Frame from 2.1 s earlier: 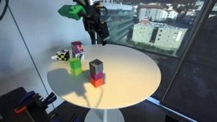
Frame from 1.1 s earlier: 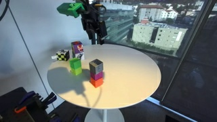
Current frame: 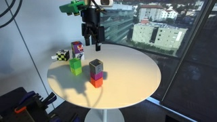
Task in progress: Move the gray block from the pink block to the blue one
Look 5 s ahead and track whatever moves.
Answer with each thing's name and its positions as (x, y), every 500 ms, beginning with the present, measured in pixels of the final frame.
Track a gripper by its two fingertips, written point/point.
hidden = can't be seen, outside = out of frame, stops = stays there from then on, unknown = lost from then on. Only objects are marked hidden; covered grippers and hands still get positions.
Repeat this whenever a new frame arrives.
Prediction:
gray block: (96, 66) (96, 66) (96, 66) (96, 66) (96, 66) (96, 66) (96, 66) (96, 66) (95, 63) (94, 59) (95, 59)
gripper: (98, 51)/(88, 46) (98, 56)/(89, 52) (101, 59)/(92, 54) (102, 62)/(92, 57) (101, 64)/(91, 59) (100, 65)/(91, 60) (100, 67)/(90, 62) (98, 69)/(92, 66) (96, 68)/(90, 65) (95, 62)/(90, 60) (96, 60)/(91, 58)

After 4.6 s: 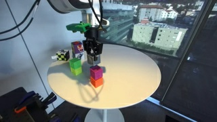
gray block: (94, 59) (95, 59) (96, 59) (96, 60) (96, 61) stops
gripper: (95, 61)/(90, 59) (97, 60)/(92, 58) (98, 61)/(93, 60) (98, 62)/(93, 61) (98, 63)/(93, 61) (98, 63)/(93, 62) (98, 64)/(92, 62) (100, 62)/(91, 60) (99, 58)/(90, 56) (94, 53)/(85, 51) (87, 46)/(76, 44)

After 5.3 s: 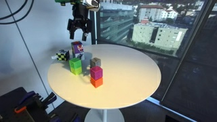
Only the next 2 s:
gripper: (84, 41)/(72, 40) (78, 33)/(66, 32) (74, 26)/(61, 26) (75, 22)/(61, 22) (75, 22)/(62, 23)

